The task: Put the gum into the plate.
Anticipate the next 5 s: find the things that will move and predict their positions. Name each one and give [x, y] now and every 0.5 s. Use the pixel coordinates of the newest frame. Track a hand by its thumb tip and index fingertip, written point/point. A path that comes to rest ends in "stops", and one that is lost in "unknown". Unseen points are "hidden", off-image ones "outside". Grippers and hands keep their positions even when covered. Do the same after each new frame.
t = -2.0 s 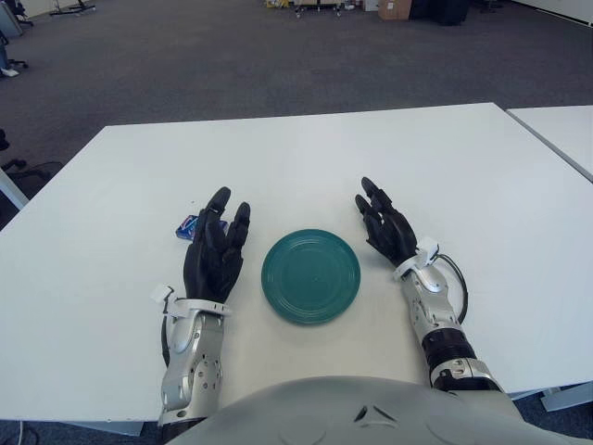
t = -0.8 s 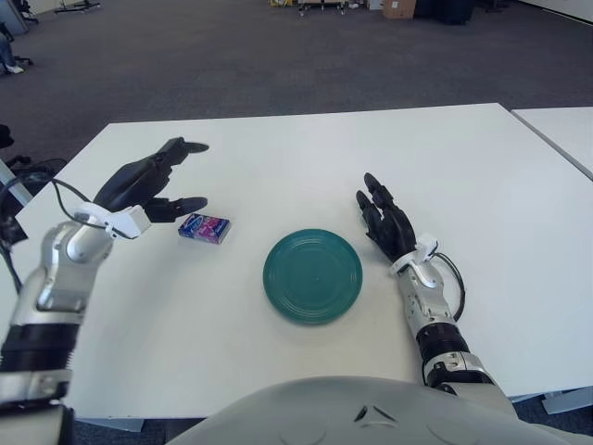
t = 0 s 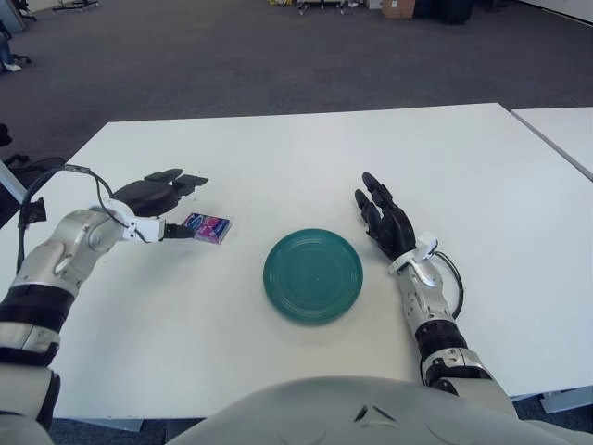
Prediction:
left robot hand: [194, 233]/[208, 180] [194, 225]/[205, 175] [203, 236]/[214, 187] [217, 248]/[227, 203] [221, 244]/[229, 205] [225, 241]/[232, 206] [221, 231]/[228, 209] [187, 239]/[198, 223] [173, 245]/[186, 232] [172, 235]/[187, 224] [170, 210]/[188, 202]

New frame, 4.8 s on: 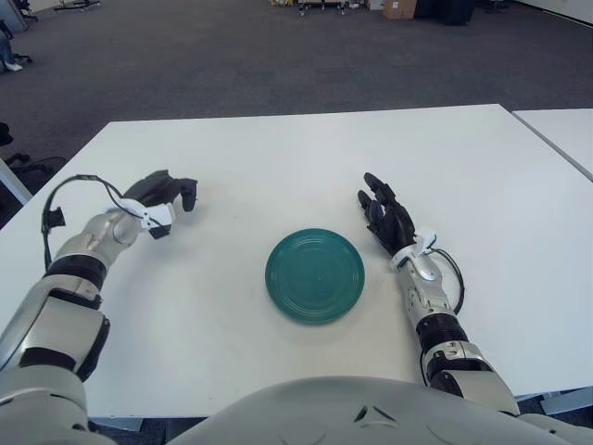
blue and pink gum pack: hidden [190, 192] [213, 217] stops
left robot hand: [171, 222]/[188, 210] [168, 194]/[188, 188] [185, 175]/[207, 178] [196, 182]/[217, 185] [207, 188]/[227, 192] [203, 189]/[221, 193] [211, 203]/[220, 172] [212, 213]/[219, 172] [213, 222]/[218, 173] [219, 229]/[220, 181] [224, 231]/[224, 187]

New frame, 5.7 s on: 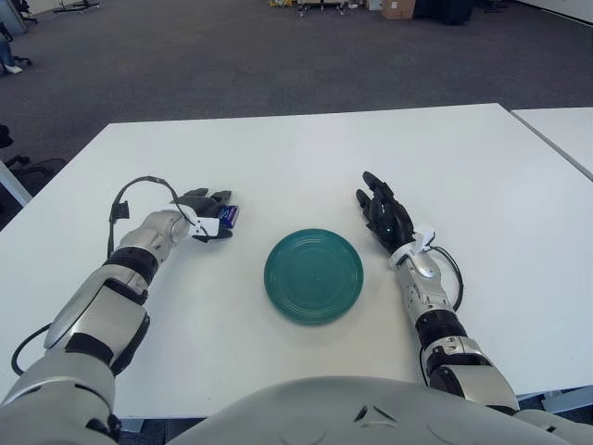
blue and pink gum pack: [214, 217] [210, 208] [210, 210] [199, 206] [180, 178] [200, 167] [243, 193] [273, 207] [288, 224] [303, 253] [305, 253]
left robot hand: [232, 234]/[230, 194] [226, 222]/[230, 199] [224, 223]/[232, 204] [210, 220]/[224, 201] [187, 192]/[208, 173] [204, 182]/[230, 163] [249, 207]/[273, 197] [281, 221]/[306, 222] [293, 237]/[321, 243] [303, 261]/[328, 270] [306, 259]/[337, 252]

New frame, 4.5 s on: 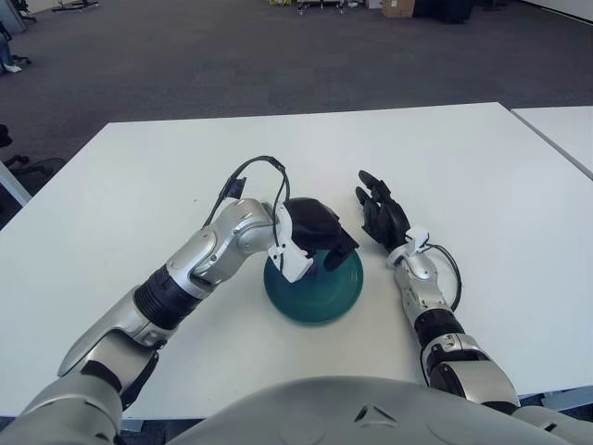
left robot hand: [303, 261]/[328, 270] [306, 259]/[337, 252] [308, 258]/[347, 234] [310, 254]/[354, 211] [308, 241]/[357, 168] [301, 233]/[353, 135] [278, 189]/[267, 103] [234, 201]/[211, 154] [230, 228]/[217, 192] [233, 229]/[231, 189] [235, 230]/[241, 187]

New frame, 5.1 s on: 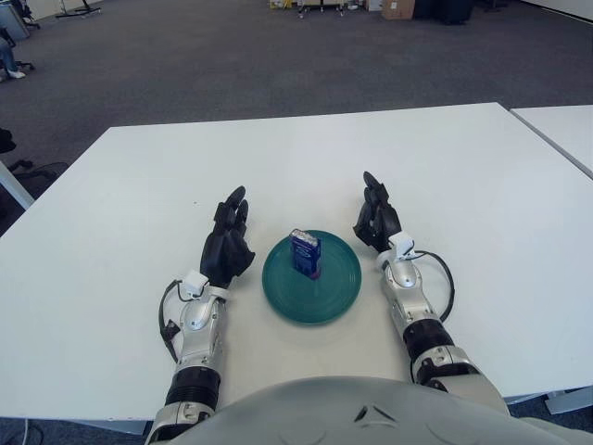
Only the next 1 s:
left robot hand: [235, 230]/[243, 187] [233, 231]/[234, 186] [231, 242]/[225, 197]
right robot hand: [365, 190]/[365, 172] [370, 224]/[378, 189] [367, 239]/[380, 203]

